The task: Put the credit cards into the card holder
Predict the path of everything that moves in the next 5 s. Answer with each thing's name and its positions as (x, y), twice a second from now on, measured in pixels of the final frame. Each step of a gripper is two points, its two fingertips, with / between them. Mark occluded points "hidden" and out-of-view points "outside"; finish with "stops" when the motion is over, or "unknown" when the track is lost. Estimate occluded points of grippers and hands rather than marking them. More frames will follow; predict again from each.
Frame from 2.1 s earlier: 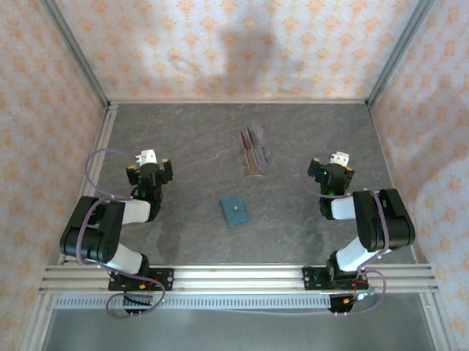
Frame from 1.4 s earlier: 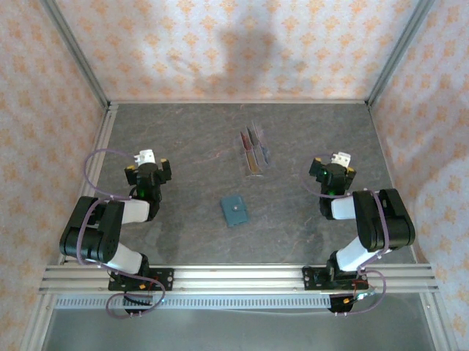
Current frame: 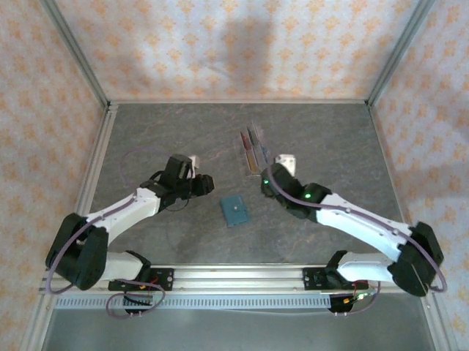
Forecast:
teal card holder: (234, 211) (234, 211) (234, 211) (234, 211) (235, 211) (235, 211) (235, 211) (238, 209) (241, 206) stops
robot's left gripper: (205, 185)/(212, 184) (216, 198)/(221, 197) (217, 200)/(221, 199) (217, 201)/(221, 200) (218, 200)/(220, 200) (217, 200)/(218, 200) (210, 198)/(219, 197) (215, 202)/(222, 202) (221, 200)/(227, 201) stops
robot's right gripper: (268, 179)/(280, 179) (233, 203)/(244, 200) (229, 206)/(239, 203) (232, 208)/(240, 205) (236, 205)/(236, 205) (237, 202)/(237, 202) (237, 204)/(237, 204) (235, 203)/(235, 203) (239, 198)/(239, 198) (251, 194)/(251, 194) (271, 196)/(277, 198)

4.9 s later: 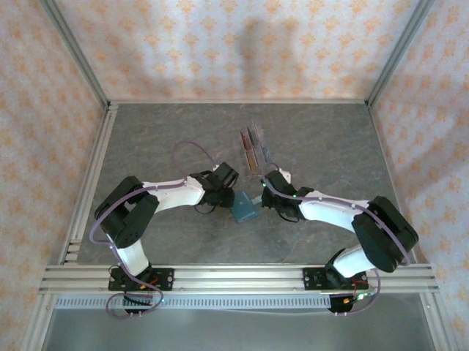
robot's right gripper: (268, 197)/(271, 197) (256, 188)/(261, 188) (238, 197)/(247, 198) (240, 199)/(250, 200) (242, 201)/(248, 201) (242, 201)/(249, 201) (242, 202)/(250, 202) (239, 200)/(249, 199) (239, 204)/(248, 203) (241, 204)/(248, 203) (245, 204)/(247, 203)

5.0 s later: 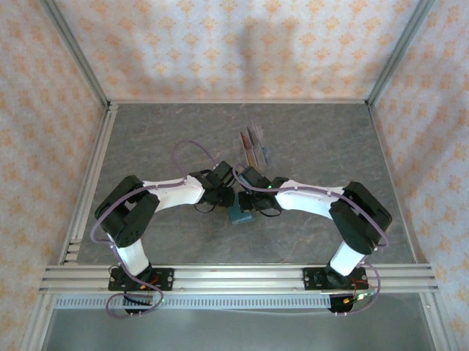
teal card holder: (240, 208) (248, 204) (250, 205) (250, 208) stops
robot's left gripper: (225, 200)/(230, 200) (225, 200)/(232, 200) (229, 201)/(234, 201) (231, 202)/(236, 201) (231, 202)/(236, 201) (231, 202)/(236, 201) (231, 202)/(236, 201) (232, 202)/(237, 201) (233, 202)/(237, 201) (233, 201)/(239, 199) (232, 200)/(241, 198)
robot's right gripper: (245, 204)/(247, 203) (250, 197)/(250, 197) (250, 198)/(250, 198) (238, 199)/(243, 198) (246, 195)/(258, 195) (245, 200)/(257, 200) (245, 200)/(255, 199) (244, 201)/(255, 200) (239, 201)/(249, 200) stops

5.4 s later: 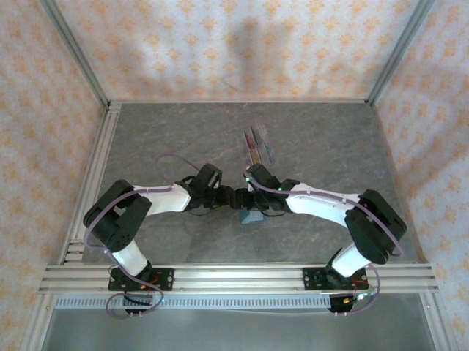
teal card holder: (251, 208) (246, 209) (242, 210) (239, 211) (237, 213) (235, 214) (233, 213) (231, 215) (231, 216) (233, 215) (234, 214)
robot's left gripper: (227, 201)/(234, 199) (221, 206)/(223, 205) (221, 206)/(223, 205) (221, 206)/(223, 205) (221, 206)/(223, 205) (221, 206)/(223, 205) (220, 205)/(225, 204) (208, 208)/(215, 206) (195, 210)/(205, 207) (203, 212)/(212, 209) (208, 215)/(214, 213)
robot's right gripper: (232, 202)/(246, 203) (224, 206)/(236, 206) (223, 206)/(236, 206) (221, 206)/(230, 208) (219, 206)/(225, 208) (218, 206)/(221, 207) (220, 206)/(224, 207) (215, 208)/(221, 208) (219, 209)/(226, 209) (222, 209)/(227, 209) (225, 209)/(227, 209)

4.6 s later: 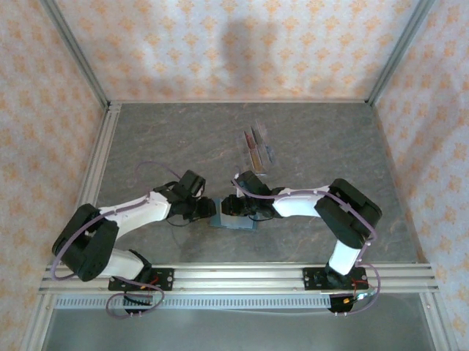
robot's right gripper: (223, 209)/(227, 209) (226, 208)/(227, 208) (242, 206)/(242, 206) (255, 201)/(264, 202) (235, 202)/(244, 201) (236, 208)/(247, 206) (237, 208)/(240, 207) (233, 207)/(234, 206) (220, 209)/(231, 207) (220, 217)/(233, 217) (220, 218)/(233, 217)

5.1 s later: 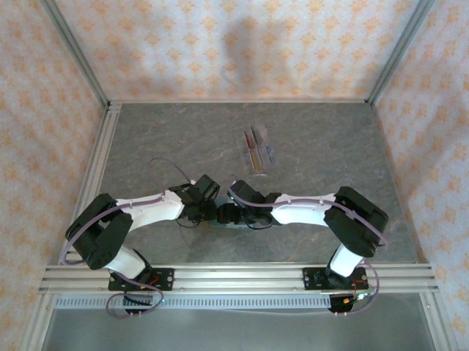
blue credit card: (270, 154) (270, 154) (270, 154) hidden hidden hidden hidden hidden hidden (224, 197) (224, 201)
robot's left gripper: (208, 215)/(213, 214) (199, 216)/(208, 213) (191, 210)/(204, 207) (200, 207)/(213, 205) (200, 210)/(212, 209) stops
robot's right gripper: (220, 217)/(234, 216) (213, 210)/(228, 210) (216, 194)/(230, 193) (251, 155)/(260, 155) (257, 149)/(264, 148) (264, 149)/(270, 148) (265, 148)/(267, 148) (266, 140)/(266, 140) (248, 153)/(248, 153) (229, 190)/(229, 190) (229, 198)/(229, 198)

